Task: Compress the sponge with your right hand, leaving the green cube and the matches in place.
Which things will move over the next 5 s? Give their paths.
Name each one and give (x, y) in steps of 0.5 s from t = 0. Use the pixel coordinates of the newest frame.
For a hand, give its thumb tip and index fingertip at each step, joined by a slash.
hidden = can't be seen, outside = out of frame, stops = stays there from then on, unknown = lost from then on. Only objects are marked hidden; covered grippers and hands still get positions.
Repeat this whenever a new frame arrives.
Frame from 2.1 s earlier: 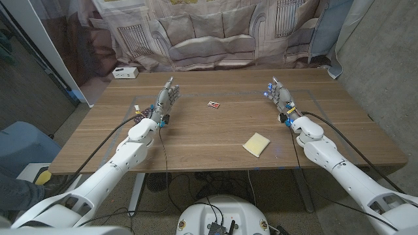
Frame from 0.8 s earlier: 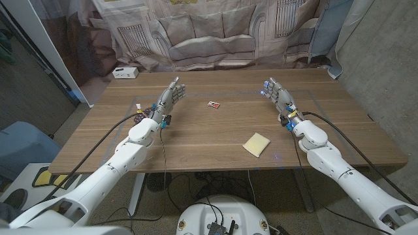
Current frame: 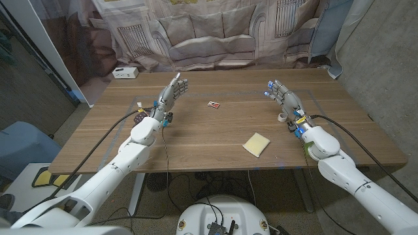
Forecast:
left hand: (179, 74)/(187, 80) (177, 74)/(186, 80) (176, 73)/(185, 80) (176, 73)/(184, 79) (177, 71)/(185, 78) (180, 70)/(188, 77) (182, 70)/(190, 76) (183, 69)/(192, 76) (185, 68)/(193, 75) stops
right hand: (266, 93)/(271, 82) (264, 94)/(269, 83) (265, 97)/(270, 85) (267, 100)/(271, 88) (268, 104)/(273, 93) (269, 108)/(274, 97) (271, 113)/(276, 102) (272, 117)/(276, 106) (271, 119)/(275, 110) (271, 122)/(274, 114) (268, 124)/(274, 114)

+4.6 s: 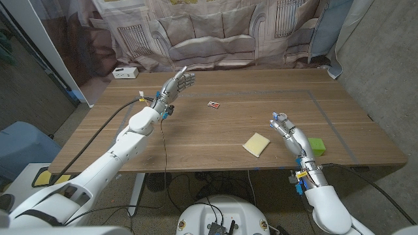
right hand: (271, 122)/(274, 114) (268, 124)/(275, 114) (265, 126)/(275, 115) (261, 128)/(274, 115) (259, 129)/(272, 114) (257, 130)/(270, 113) (255, 131)/(267, 113) (252, 131)/(266, 113) (250, 133)/(263, 114) (248, 133)/(262, 115) (248, 135)/(261, 117)

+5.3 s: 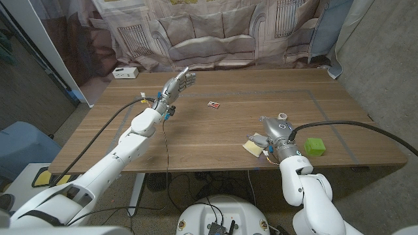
right hand: (248, 136)/(261, 119) (247, 139)/(260, 122) (247, 141)/(259, 124) (246, 143)/(258, 126) (247, 144)/(258, 129) (249, 146)/(259, 131) (249, 147)/(258, 134) stops

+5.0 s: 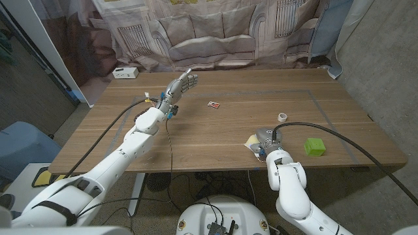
yellow sponge: (257, 145) (257, 144) (259, 141) (260, 136) (263, 130) (265, 125) (265, 117) (266, 110) (268, 108) stops
left hand: (190, 69)/(197, 76) (189, 70)/(197, 76) (189, 70)/(197, 76) (189, 69)/(197, 76) (190, 69)/(197, 75) (192, 68)/(199, 74) (195, 67)/(202, 72) (197, 65)/(202, 72) (198, 65)/(205, 72) stops
right hand: (250, 147)/(258, 136) (251, 146)/(259, 136) (252, 142)/(259, 133) (253, 137)/(260, 128) (256, 131)/(263, 122) (258, 127)/(265, 117) (259, 119)/(266, 109) (261, 112)/(268, 102) (264, 108)/(269, 99) stops

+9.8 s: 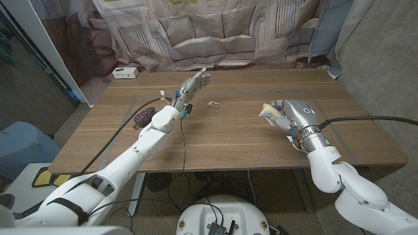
yellow sponge: (271, 114) (269, 118) (267, 122) (264, 126) (261, 130) (259, 134) (258, 137) (257, 139) stops
right hand: (266, 114)/(273, 105) (264, 119)/(271, 109) (261, 123)/(268, 113) (258, 127)/(265, 117) (255, 131)/(261, 120) (253, 135)/(258, 124) (252, 138)/(257, 127) (252, 141)/(256, 130) (252, 142)/(256, 130) stops

